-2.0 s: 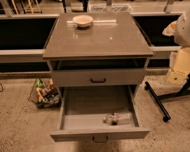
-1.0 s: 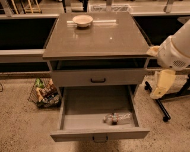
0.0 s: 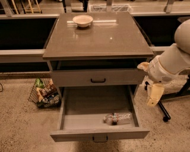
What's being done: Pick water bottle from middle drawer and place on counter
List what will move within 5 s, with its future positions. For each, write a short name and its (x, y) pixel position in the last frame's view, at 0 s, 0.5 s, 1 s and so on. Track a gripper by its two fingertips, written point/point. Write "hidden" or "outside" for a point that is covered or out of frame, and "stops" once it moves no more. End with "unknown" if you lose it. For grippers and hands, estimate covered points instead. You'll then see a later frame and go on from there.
robot gripper with yellow fingers: (137, 67)/(149, 106) (136, 80)/(149, 115) (134, 88)/(147, 121) (132, 91)/(142, 122) (130, 93)/(138, 123) (125, 94)/(133, 123) (120, 94)/(129, 122) (117, 95)/(125, 122) (115, 97)/(122, 123) (114, 100)/(120, 124) (112, 104)/(118, 123)

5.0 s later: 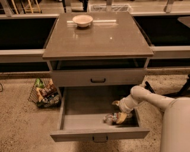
clear plastic water bottle: (118, 118) (118, 115) (119, 113) (121, 111) (123, 107) (123, 103) (120, 93) (119, 77) (118, 69) (118, 55) (118, 45)
robot gripper with yellow fingers: (112, 104)/(118, 123) (112, 108)/(115, 120) (113, 108)/(116, 118) (116, 106)/(119, 117) (119, 103)/(123, 114) (118, 98)/(122, 110) (115, 87)/(120, 99) (113, 71)/(119, 85) (113, 63)/(118, 76) (112, 49)/(117, 64) (112, 38)/(117, 53)

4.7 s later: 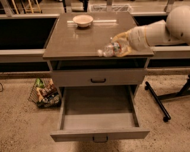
clear plastic water bottle: (118, 48) (118, 44) (119, 38) (119, 32) (119, 30) (118, 32) (117, 32) (117, 33) (117, 34) (117, 35) (117, 36)
robot gripper with yellow fingers: (112, 41)/(117, 56) (113, 36)/(117, 52) (114, 31)/(117, 46) (117, 24)/(117, 39) (117, 23)/(116, 37) (117, 24)/(114, 38) (116, 24)/(112, 38) (115, 25)/(112, 37) (115, 26)/(112, 38) (115, 28)/(112, 39) (115, 28)/(112, 39)

